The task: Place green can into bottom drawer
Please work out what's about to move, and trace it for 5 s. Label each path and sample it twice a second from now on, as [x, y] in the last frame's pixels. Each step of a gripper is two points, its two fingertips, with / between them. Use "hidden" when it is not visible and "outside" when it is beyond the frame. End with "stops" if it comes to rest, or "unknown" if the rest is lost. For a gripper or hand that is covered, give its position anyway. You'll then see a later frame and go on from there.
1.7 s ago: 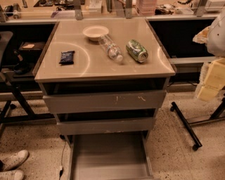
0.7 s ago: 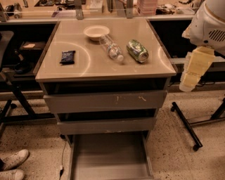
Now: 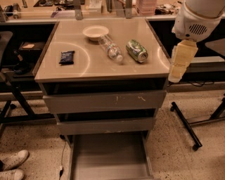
robot gripper: [173, 80]/[172, 70] [164, 74]/[163, 64] [157, 65]/[157, 56] [152, 56]/[153, 47] [149, 53]/[152, 45] [142, 53]/[146, 46] [137, 57]/[142, 49] [133, 60]/[139, 52] [130, 61]/[137, 52] stops

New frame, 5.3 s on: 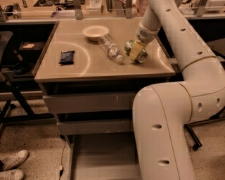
green soda can: [136, 51] [135, 51] [139, 50] [149, 47] [165, 41] [165, 43] [166, 49] [163, 65] [160, 81] [151, 98] [142, 115]
robot gripper: [131, 60]/[136, 53] [132, 60]/[136, 53] [137, 59]/[141, 52] [146, 56]/[150, 49] [161, 52]/[165, 44] [161, 54]/[165, 45] [162, 60]/[166, 51] [159, 76]/[162, 67] [156, 93]/[159, 83] [147, 109]/[150, 99] [137, 126]/[141, 116]

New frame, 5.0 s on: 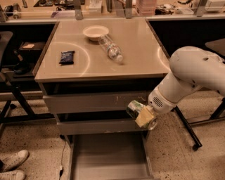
green soda can: [142, 115] [141, 117] [140, 124] [139, 128] [137, 132] [135, 139] [134, 146] [131, 150] [125, 157] [123, 162] [122, 163]
robot gripper: [137, 126]/[141, 116] [136, 127]/[140, 118] [134, 131]/[139, 123] [134, 135]/[138, 127] [132, 139]/[136, 131] [130, 145]/[134, 138] [128, 152]/[133, 145] [126, 155]/[130, 149] [120, 161]/[124, 156] [118, 165]/[122, 160] [118, 165]/[122, 160]

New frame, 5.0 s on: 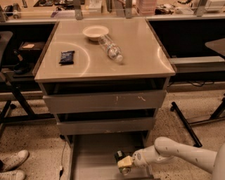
green soda can: [122, 163] [120, 162] [119, 162] [117, 161] [116, 161] [115, 160] [114, 160] [114, 160] [114, 160] [112, 161] [106, 162]
robot gripper: [118, 165]/[122, 160] [116, 164]/[120, 160] [114, 163]/[118, 159] [112, 162]/[116, 158] [111, 161]/[115, 158] [109, 161]/[114, 158] [109, 161]/[113, 157] [109, 161]/[113, 158] [108, 160]/[112, 158] [107, 159]/[111, 158] [105, 157]/[110, 159]

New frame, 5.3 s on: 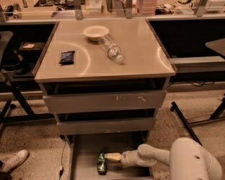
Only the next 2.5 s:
robot gripper: [104, 156]/[109, 159] [107, 151]/[111, 156] [110, 147]/[112, 152] [112, 144]/[114, 149] [113, 143]/[115, 148] [128, 140]/[129, 146]

